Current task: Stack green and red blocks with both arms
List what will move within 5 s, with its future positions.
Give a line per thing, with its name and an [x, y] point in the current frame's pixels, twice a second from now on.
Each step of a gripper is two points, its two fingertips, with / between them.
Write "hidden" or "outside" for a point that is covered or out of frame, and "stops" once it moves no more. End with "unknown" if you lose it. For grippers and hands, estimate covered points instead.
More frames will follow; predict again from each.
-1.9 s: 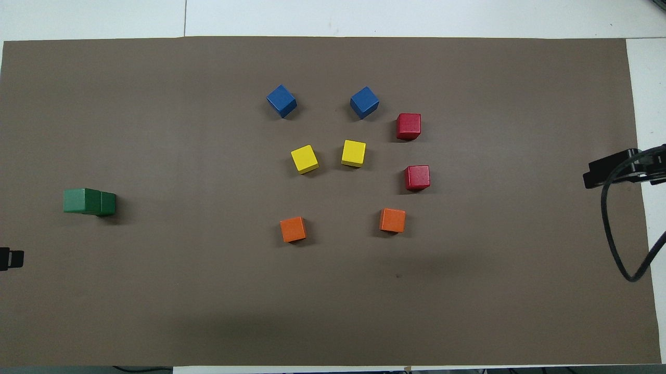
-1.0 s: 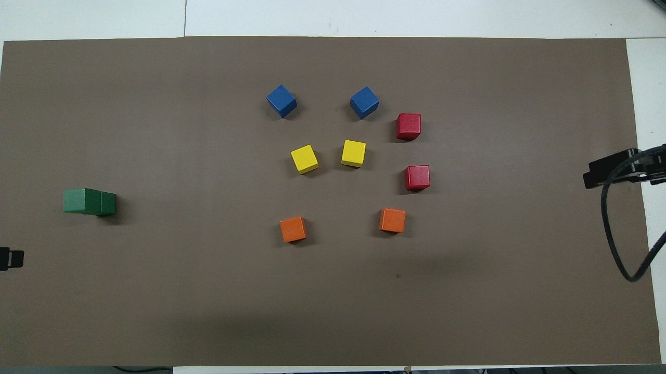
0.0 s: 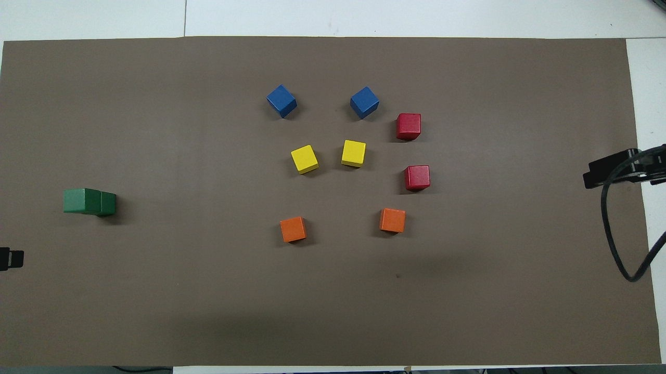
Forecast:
robot's right gripper: [652, 178]/[590, 181] [652, 178]/[590, 181] [652, 178]/[590, 181] [652, 178]/[590, 181] [652, 178]/[590, 181] [649, 178]/[588, 181] [623, 169]/[562, 176] [568, 139]/[504, 146] [554, 137]/[491, 142] [542, 134]/[484, 131] [535, 159]/[478, 156]

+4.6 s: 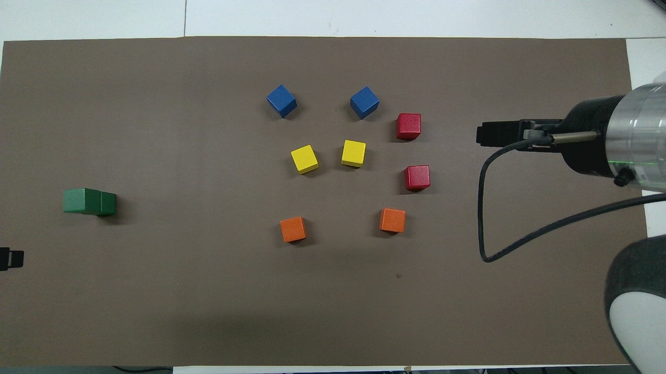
robot's right gripper: [539, 136]/[482, 134] [529, 167]/[476, 165] [538, 163]/[482, 171] [506, 130]/[458, 138] [471, 118]/[429, 126] [448, 121]/[411, 128] [444, 116]/[407, 119] [438, 119]/[403, 122] [437, 122]/[402, 124] [445, 123]/[410, 125] [444, 123]/[408, 124]

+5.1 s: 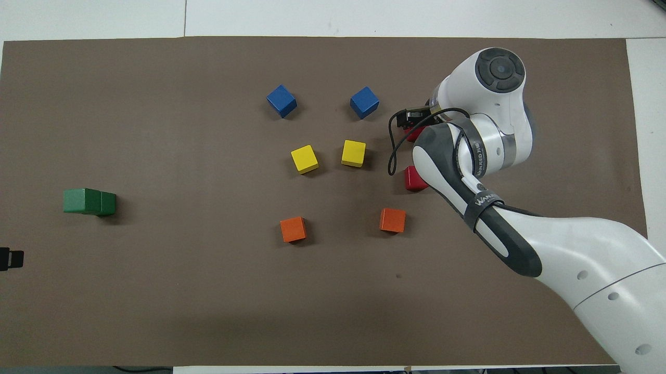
red cube: [417, 129] [417, 129] [419, 128] [422, 127] [445, 128] [515, 127] [519, 143] [516, 155] [514, 162] stops
robot's right gripper: [444, 123]/[408, 124] [439, 126]/[404, 128] [436, 126]/[407, 127] [431, 127]/[411, 129] [451, 129]/[429, 132] [528, 127]/[505, 134] [536, 145]/[513, 150] [528, 158]/[506, 161] [525, 162]/[503, 165] stops

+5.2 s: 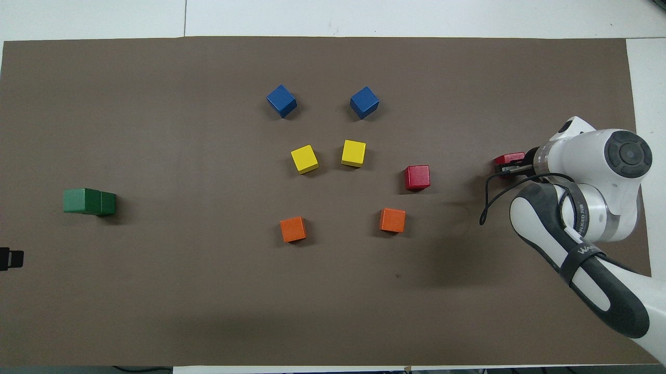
robot's right gripper: [522, 166]/[501, 168] [531, 165]/[496, 170] [539, 157]/[499, 164] [496, 145]/[453, 154] [443, 154]/[398, 161] [438, 146]/[395, 153] [445, 138]/[405, 143] [443, 148]/[407, 152] [436, 152]/[400, 154] [436, 165]/[401, 167] [436, 168]/[405, 170]

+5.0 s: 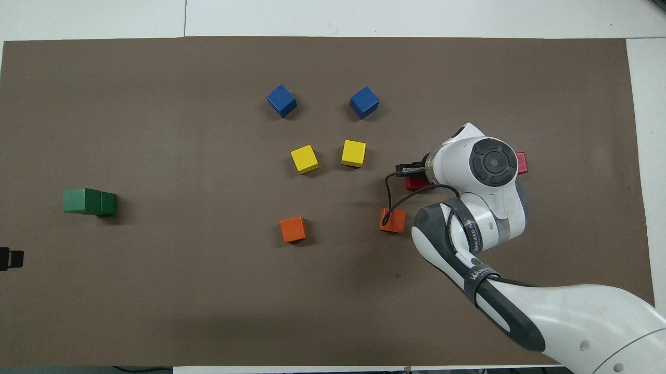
red cube: [417, 178] [420, 178] [426, 172] [472, 153] [533, 141] [534, 149] [525, 159] [521, 163] stops
robot's right gripper: [435, 168]/[406, 170] [430, 169]/[410, 170] [431, 168]/[410, 169] [473, 141]/[449, 144] [561, 130]/[536, 133] [544, 140]/[522, 142] [537, 149]/[515, 151] [535, 152]/[513, 154] stops

